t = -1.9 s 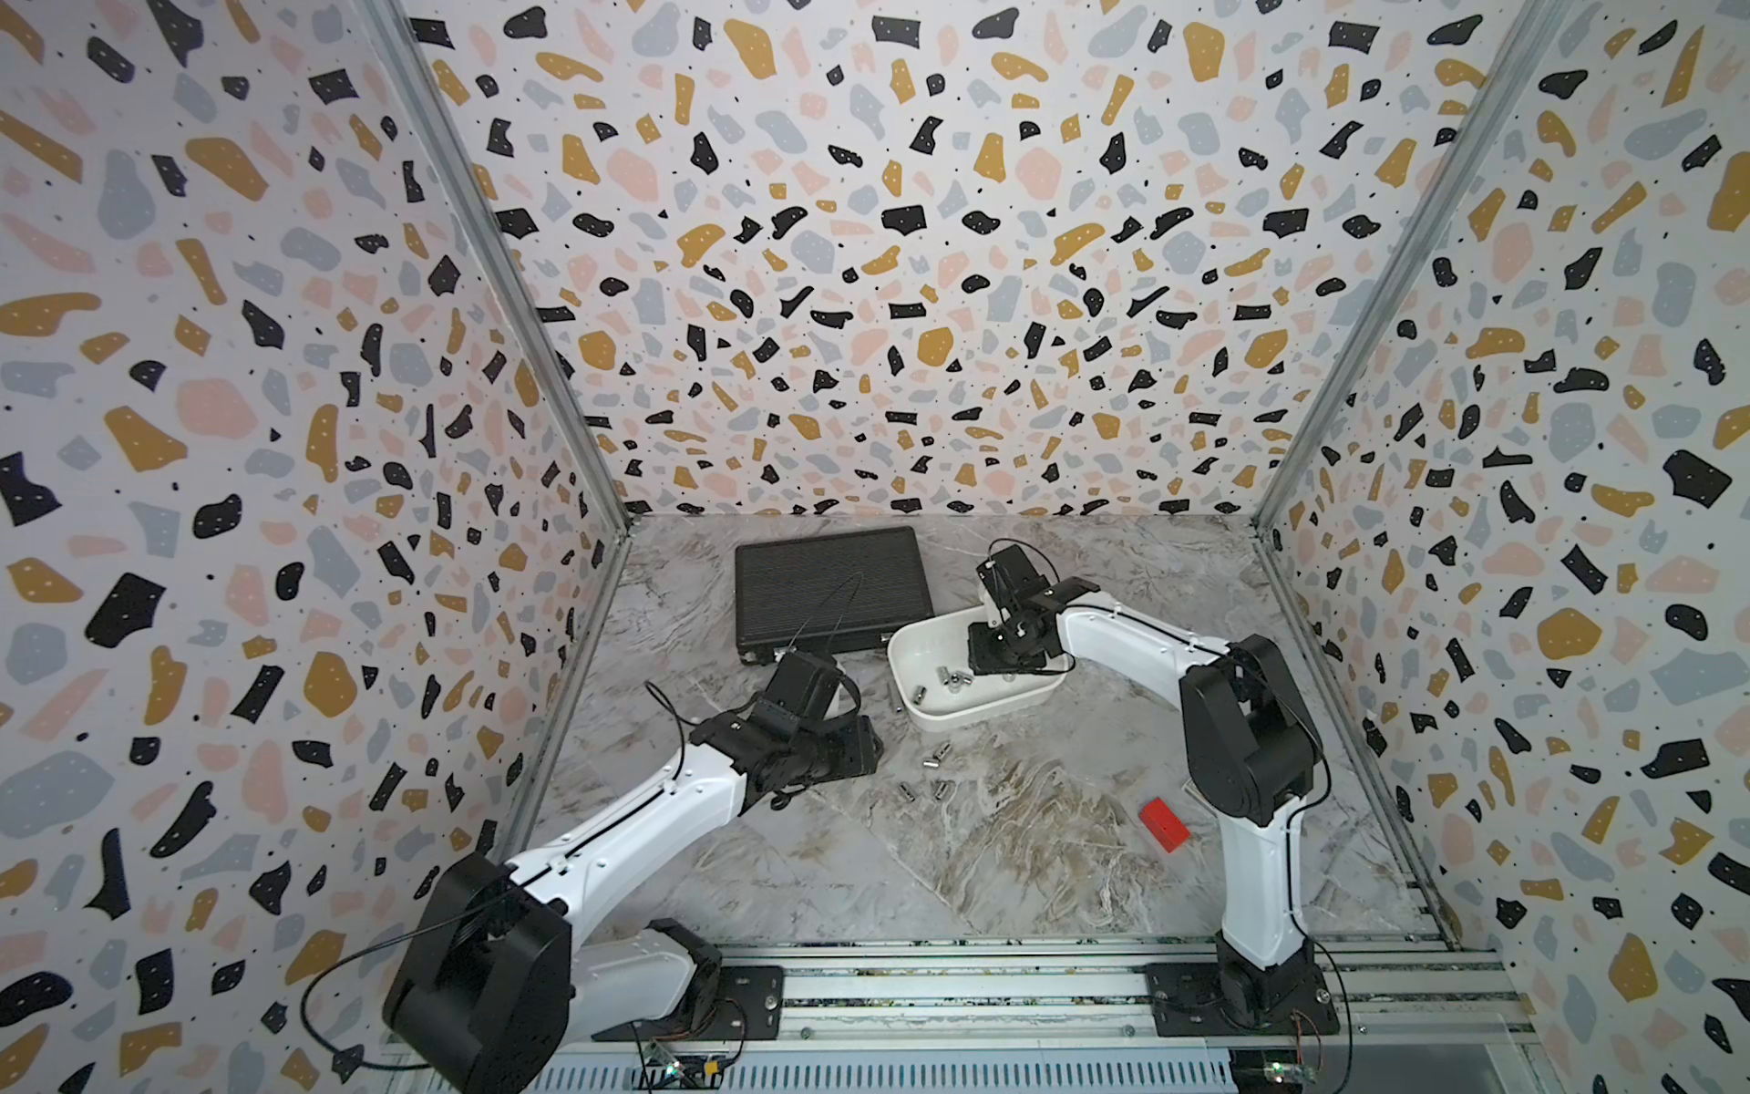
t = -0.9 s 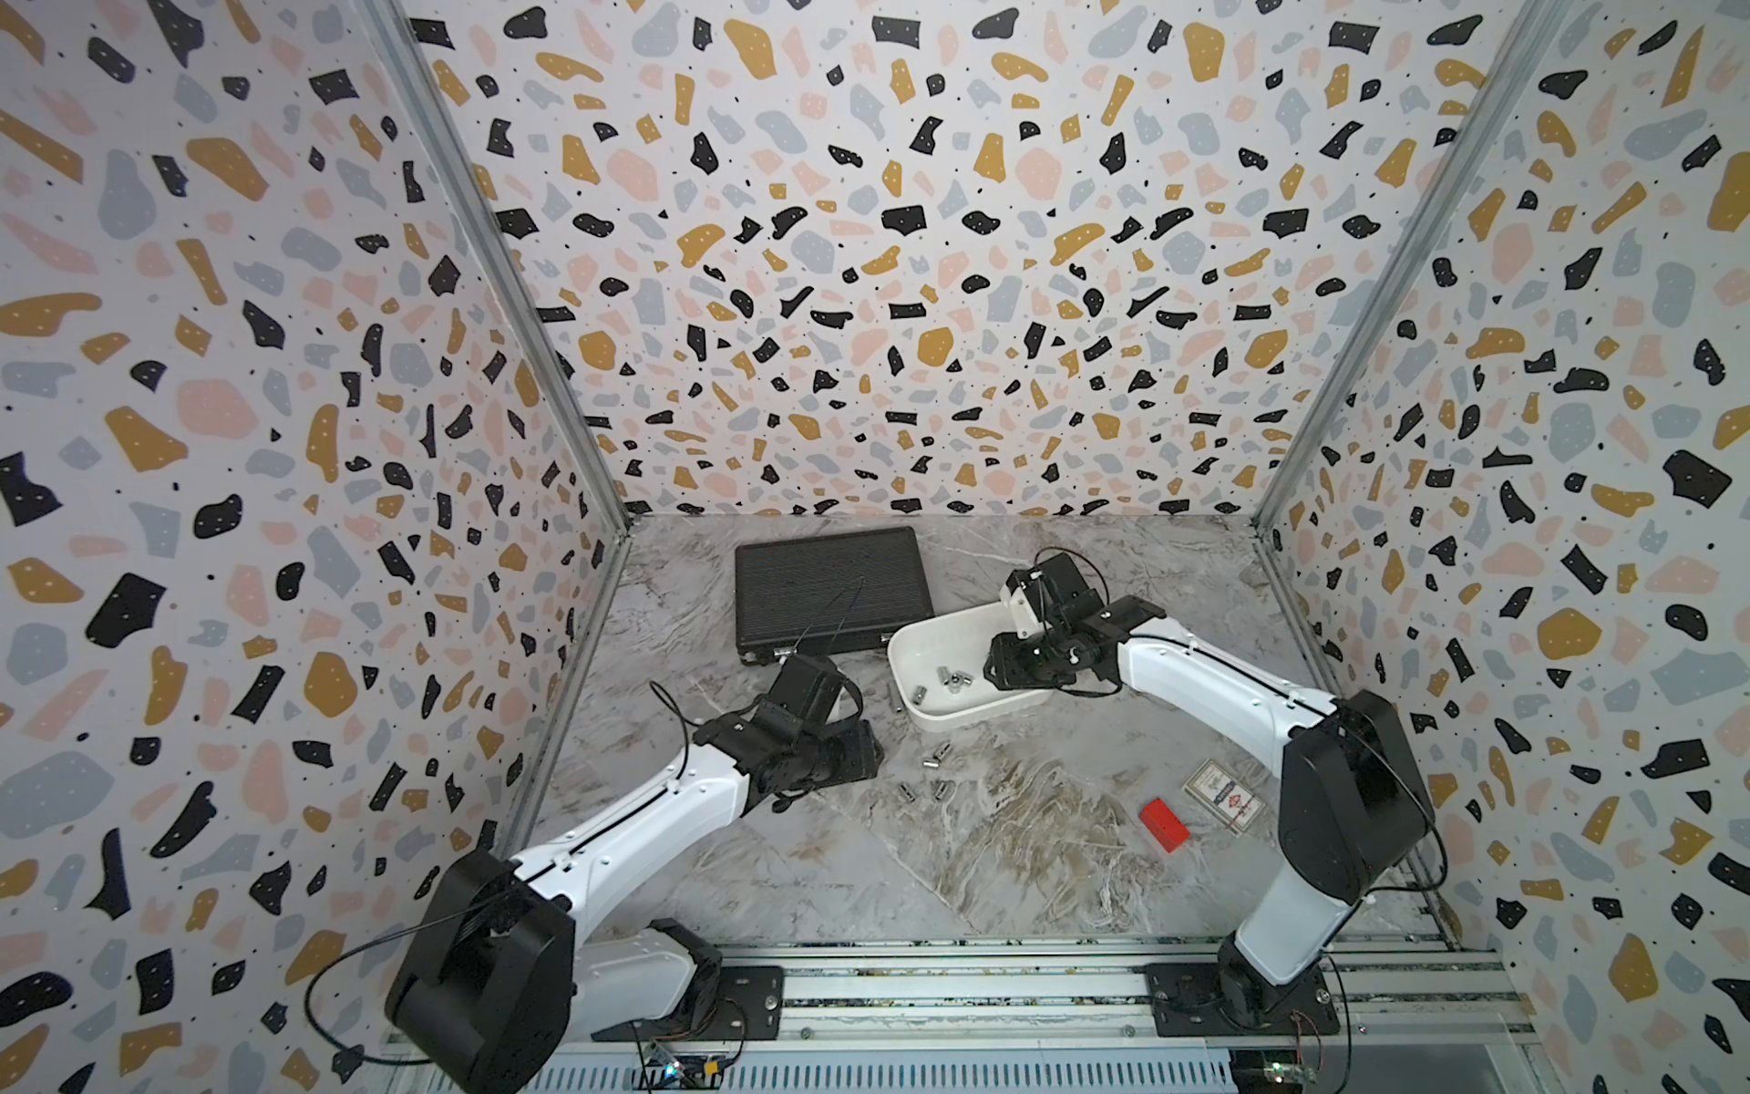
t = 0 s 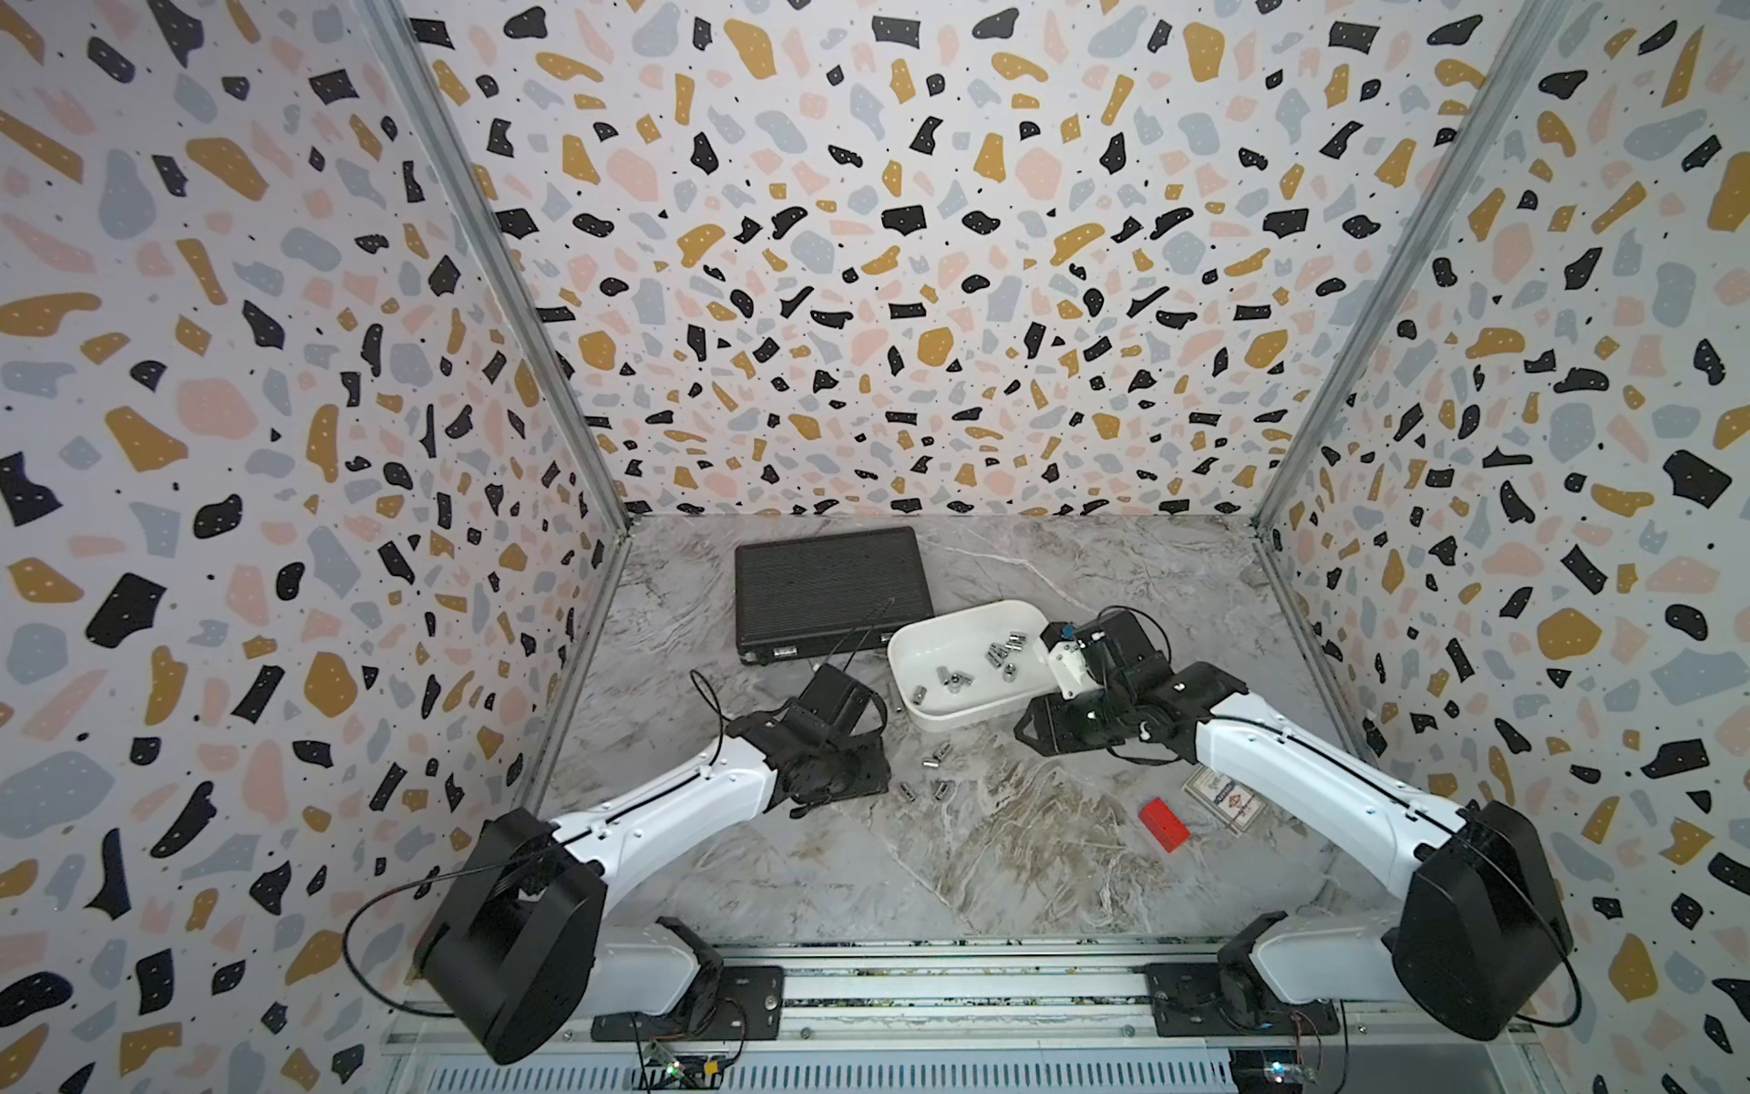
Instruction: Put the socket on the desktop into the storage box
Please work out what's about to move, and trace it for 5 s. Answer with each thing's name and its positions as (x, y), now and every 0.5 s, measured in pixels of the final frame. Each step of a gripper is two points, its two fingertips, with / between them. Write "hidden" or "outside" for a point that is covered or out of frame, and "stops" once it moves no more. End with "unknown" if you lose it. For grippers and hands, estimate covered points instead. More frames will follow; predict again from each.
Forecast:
left gripper: (883, 790)/(889, 769) (894, 796)/(900, 777) (902, 799)/(911, 780) (902, 799)/(913, 783) (902, 798)/(910, 785) (903, 795)/(908, 787) (905, 789)/(910, 781) (928, 749)/(933, 741) (950, 713)/(955, 704) (965, 688)/(970, 680) (974, 675)/(979, 667)
right gripper: (1014, 725)/(1020, 741) (1025, 747)/(1031, 760) (1031, 755)/(1037, 769) (1034, 758)/(1039, 772) (1034, 760)/(1039, 774) (1033, 760)/(1039, 774) (1031, 758)/(1037, 772) (1027, 753)/(1032, 767) (1033, 746)/(1038, 759) (1045, 739)/(1049, 753) (1053, 736)/(1055, 749)

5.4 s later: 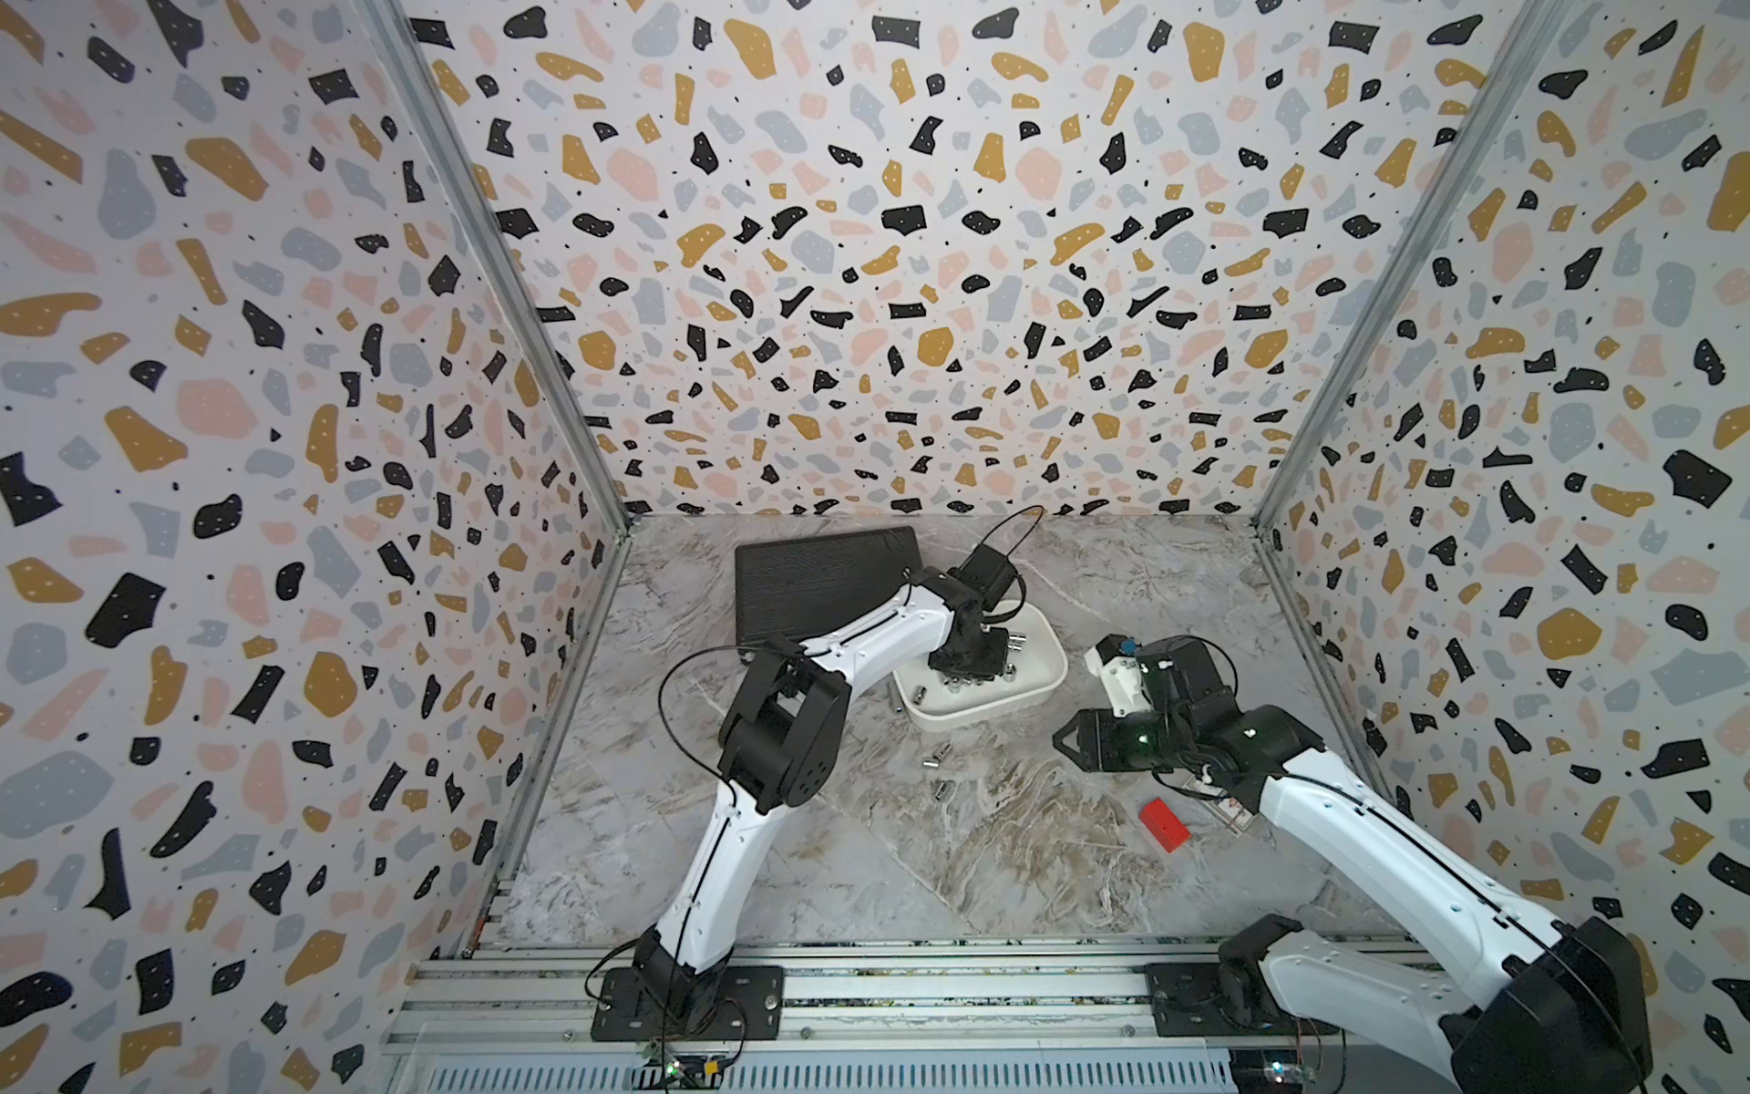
left gripper: (974, 678)/(979, 670) (971, 678)/(981, 662) (952, 699)/(963, 682) (932, 722)/(943, 703) (915, 766)/(926, 747) (915, 790)/(927, 770) (924, 803)/(938, 782) (933, 807)/(947, 787) stops
right gripper: (1053, 736)/(1055, 749) (1053, 736)/(1055, 749) (1047, 737)/(1050, 751) (1041, 738)/(1043, 752) (1037, 755)/(1042, 768) (1038, 780)/(1044, 792) (1041, 792)/(1046, 805) stops

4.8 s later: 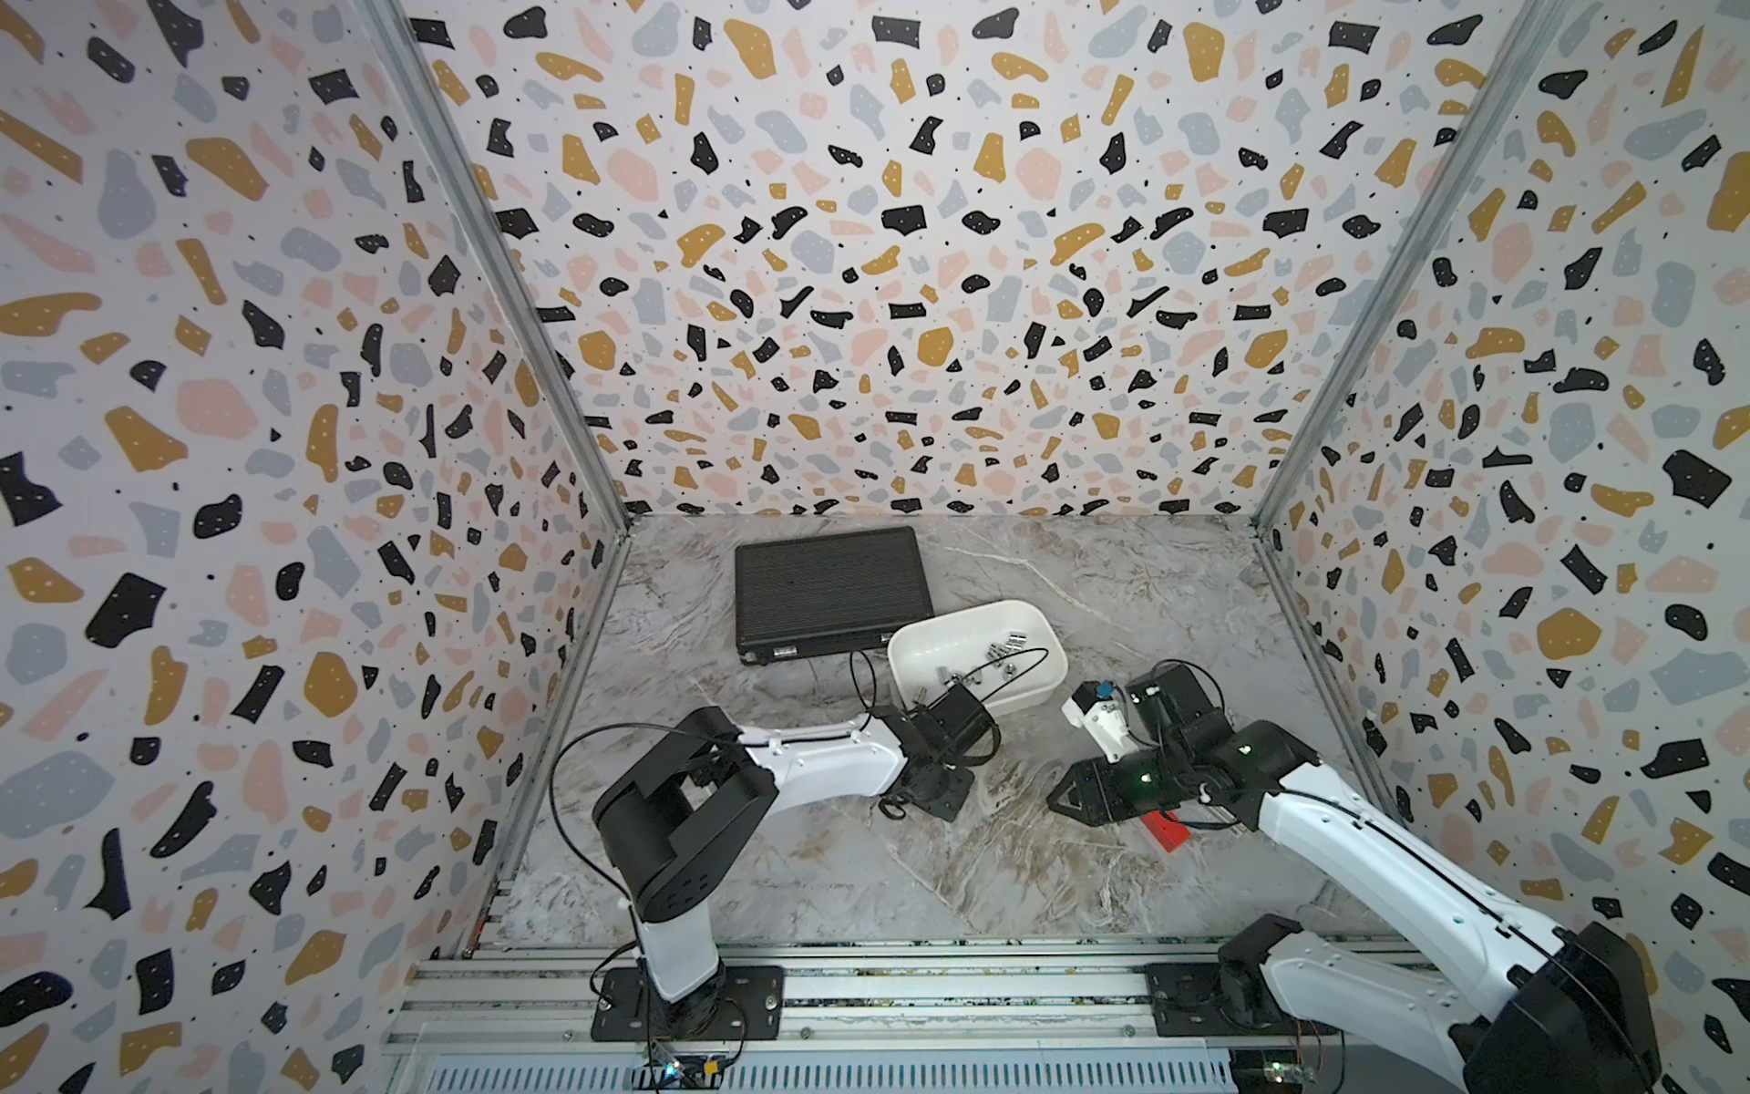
left gripper: (938, 796)/(946, 788) (945, 786)/(953, 778) (957, 769)/(965, 760) (971, 714)/(979, 706) (968, 686)/(976, 677) (961, 682)/(969, 674) (956, 684)/(966, 672) (956, 681)/(969, 664) (955, 681)/(966, 662) (935, 708)/(946, 687) (890, 728)/(897, 706)
right gripper: (1045, 796)/(1050, 810) (1045, 789)/(1050, 803) (1047, 777)/(1050, 790) (1050, 747)/(1055, 760) (1053, 739)/(1055, 753) (1050, 736)/(1055, 749) (1050, 736)/(1055, 749) (1050, 736)/(1055, 749) (1050, 735)/(1055, 748) (1045, 726)/(1048, 740) (998, 728)/(1002, 741)

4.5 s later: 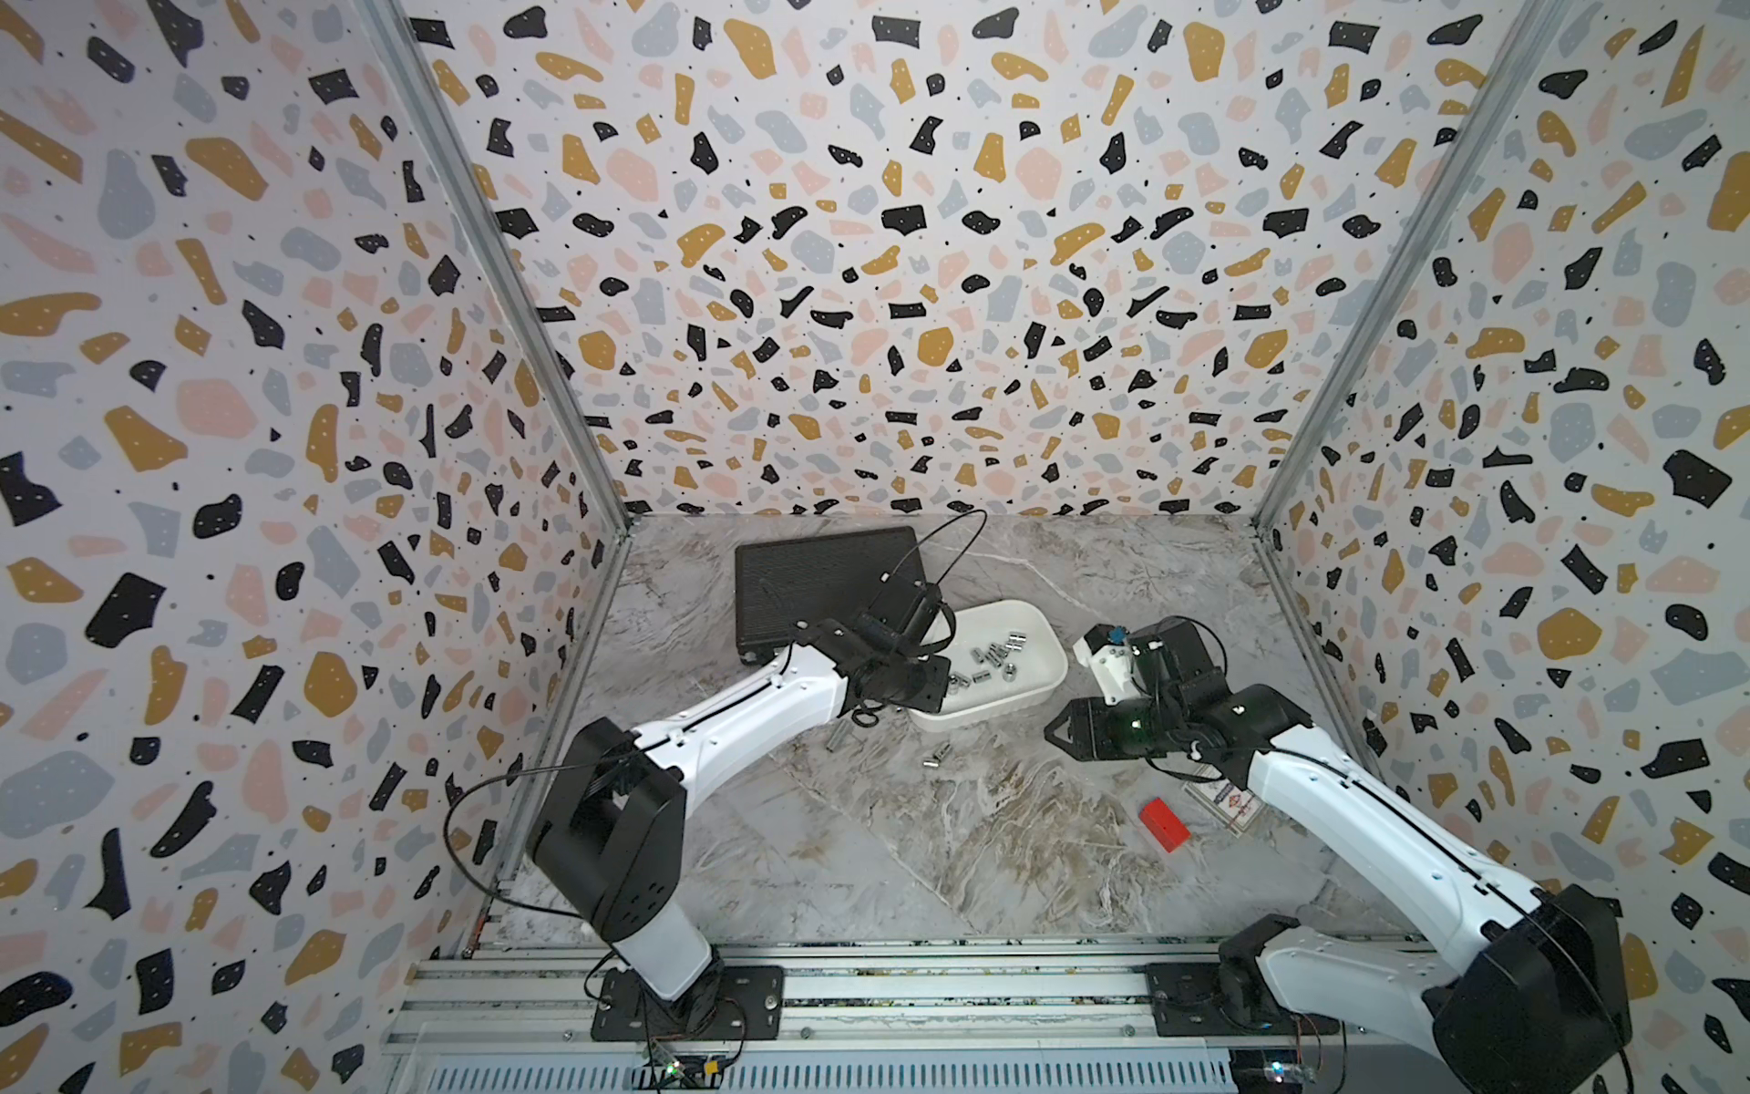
left gripper: (932, 711)/(943, 689) (887, 729)/(893, 707) (848, 744)/(851, 723) (838, 747)/(842, 728) (833, 747)/(839, 728) (828, 749)/(836, 731) (827, 746)/(835, 734) (827, 743)/(835, 735) (836, 731)/(843, 723) (865, 705)/(870, 697) (908, 676)/(913, 667)
right gripper: (1045, 725)/(1047, 738) (994, 728)/(999, 741) (952, 732)/(958, 746) (943, 741)/(949, 755) (943, 741)/(949, 755) (943, 741)/(949, 755) (943, 741)/(949, 755) (944, 741)/(950, 755) (955, 735)/(960, 748) (974, 722)/(980, 735) (990, 714)/(995, 725)

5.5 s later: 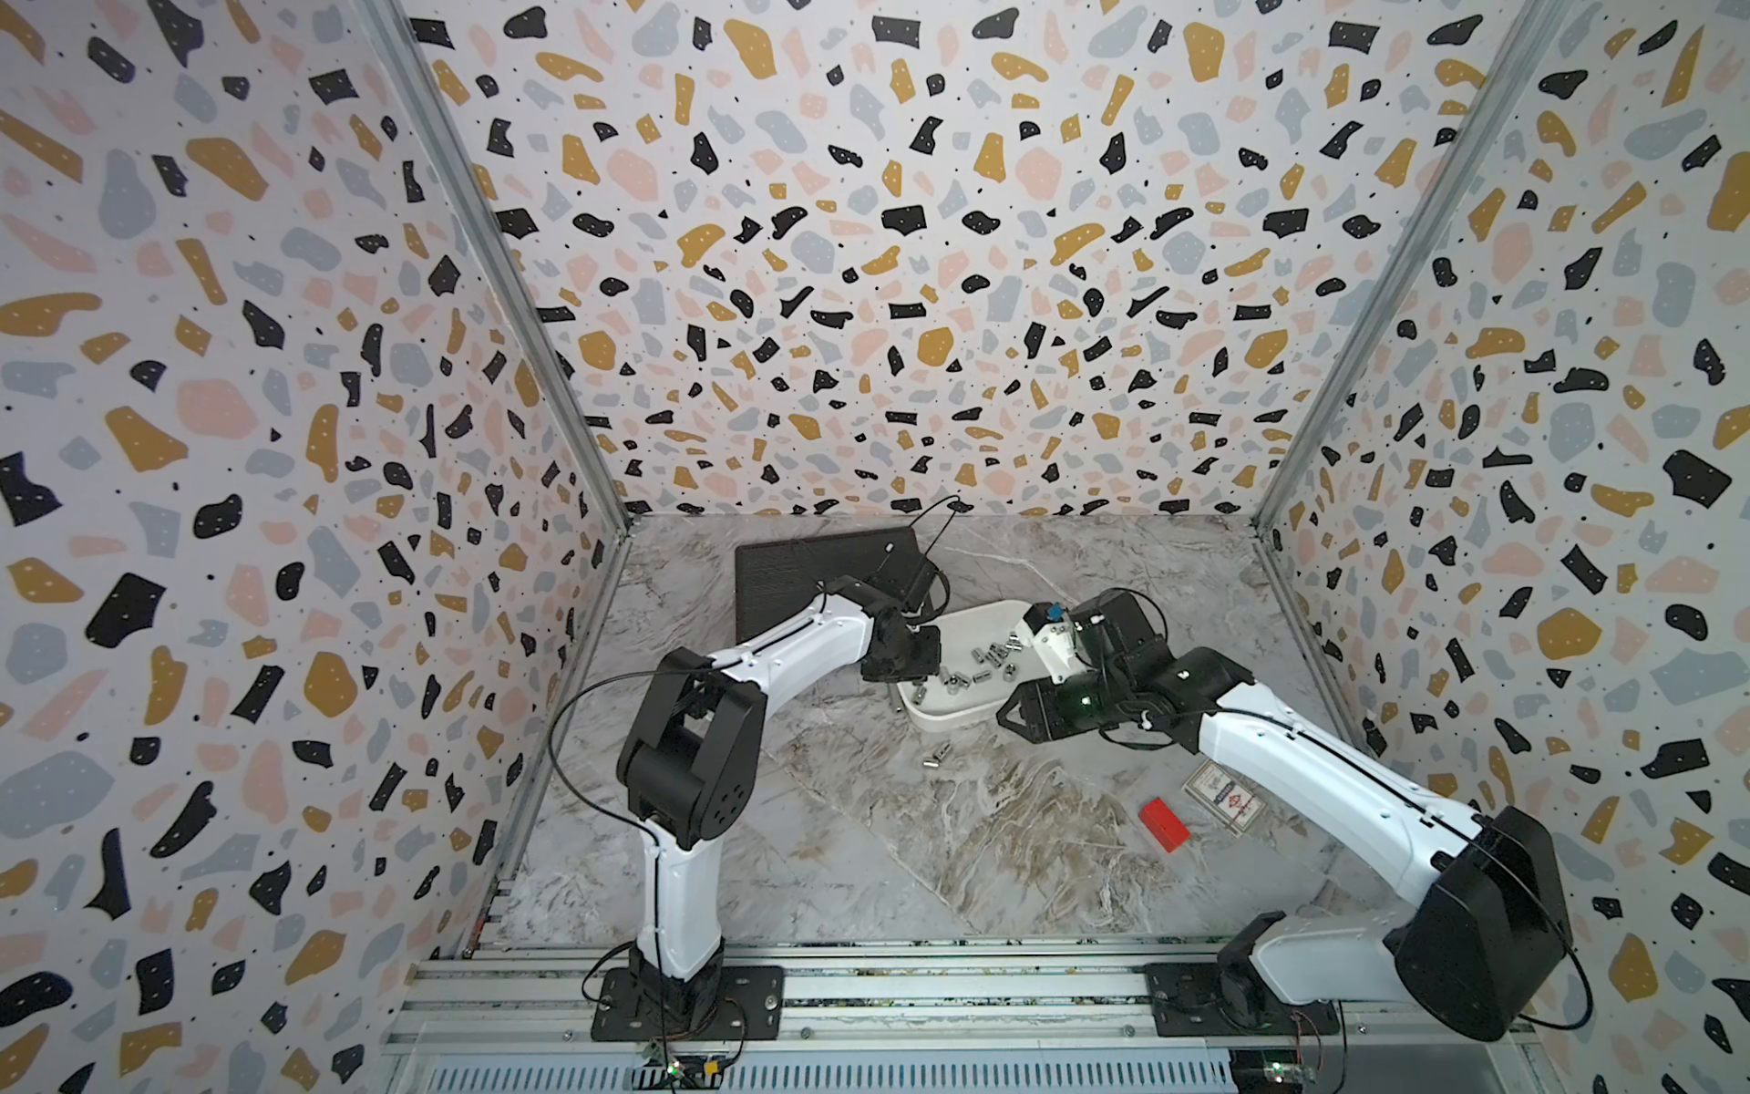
left gripper: (924, 678)/(930, 670) (927, 679)/(934, 668) (927, 681)/(935, 665) (927, 665)/(932, 648) (898, 712)/(904, 690) (889, 762)/(895, 740) (909, 796)/(917, 774) (922, 800)/(930, 778) (930, 793)/(939, 772) (932, 783)/(943, 764) (930, 774)/(943, 758)
right gripper: (995, 714)/(1001, 725) (998, 714)/(1003, 725) (998, 714)/(1003, 725) (1001, 717)/(1006, 728) (1001, 721)/(1007, 734) (1009, 741)/(1015, 755) (1020, 761)/(1026, 775) (1026, 773)/(1032, 786) stops

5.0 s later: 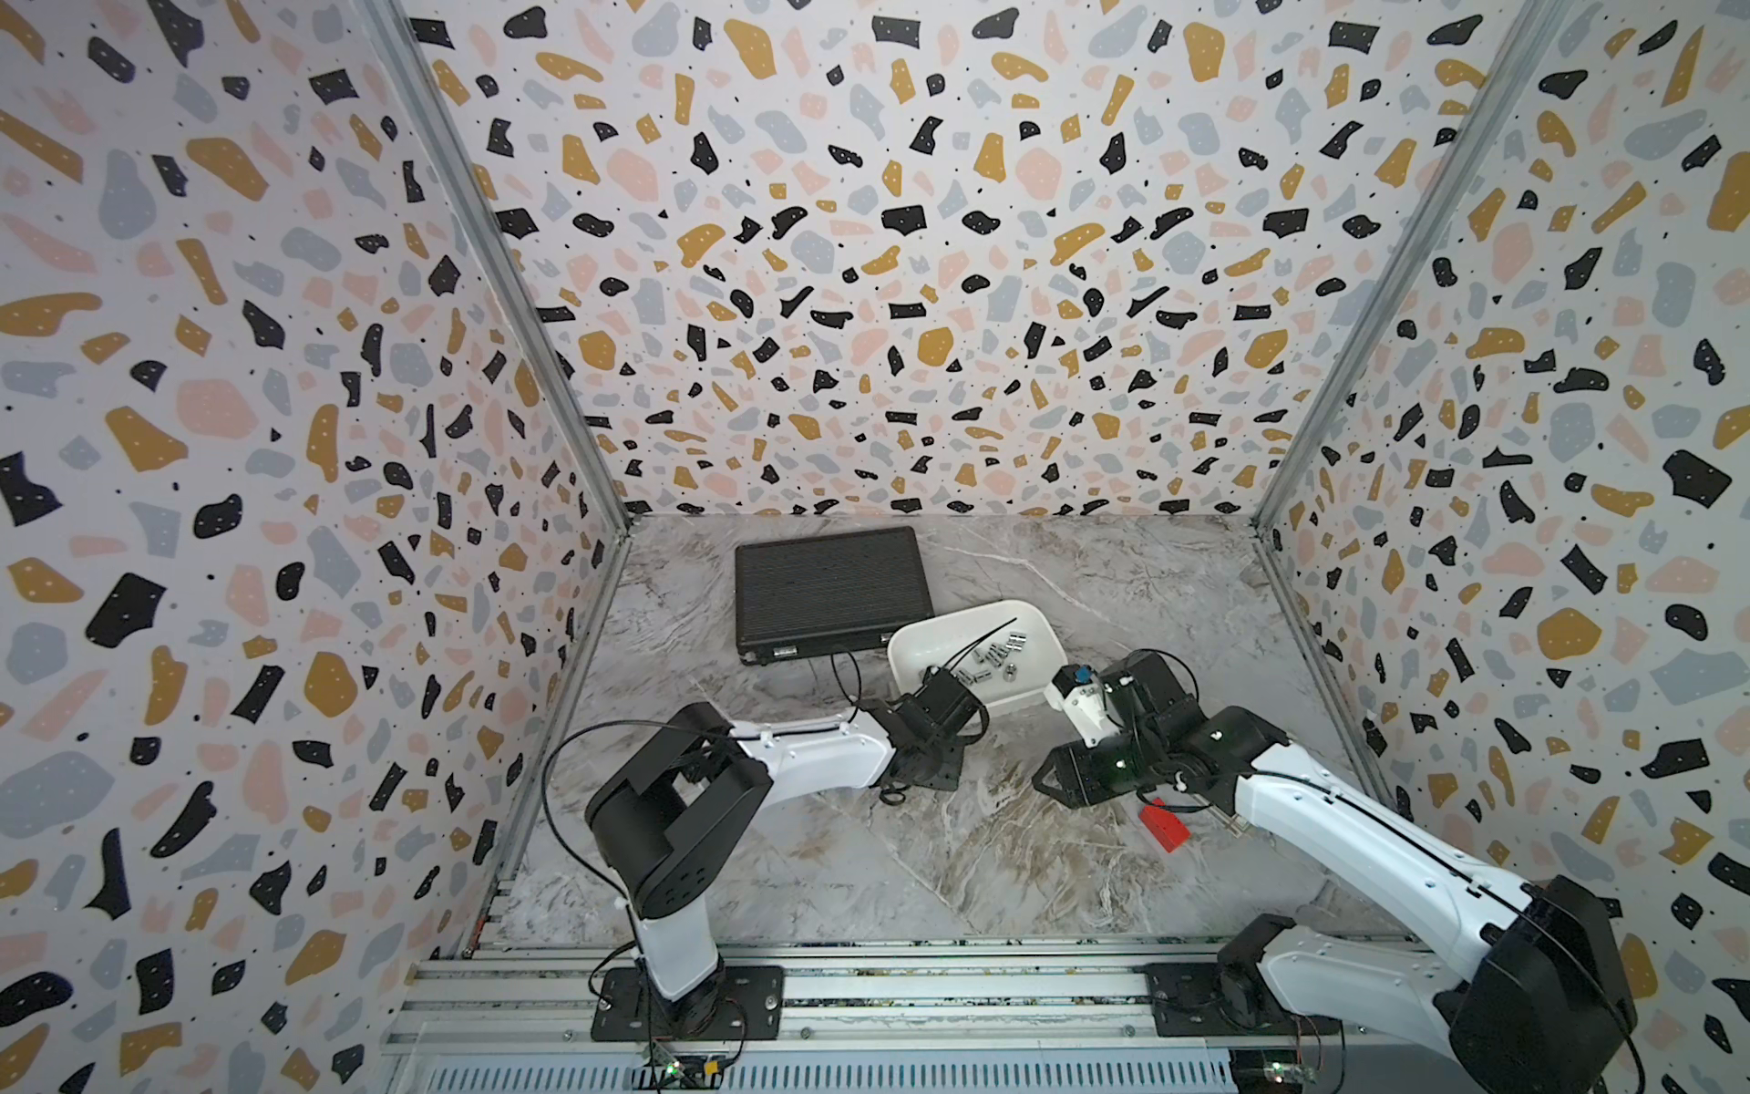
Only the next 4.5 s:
left gripper: (930, 774)/(943, 758) (930, 768)/(938, 758) (930, 767)/(938, 759) (930, 772)/(939, 764) (934, 774)/(942, 766) (950, 743)/(958, 735) (969, 699)/(978, 691) (968, 688)/(976, 680) stops
right gripper: (1031, 777)/(1036, 790) (1031, 777)/(1036, 790) (1031, 777)/(1036, 790) (1031, 777)/(1036, 790) (1031, 775)/(1036, 789) (1035, 750)/(1040, 764) (1040, 722)/(1045, 736) stops

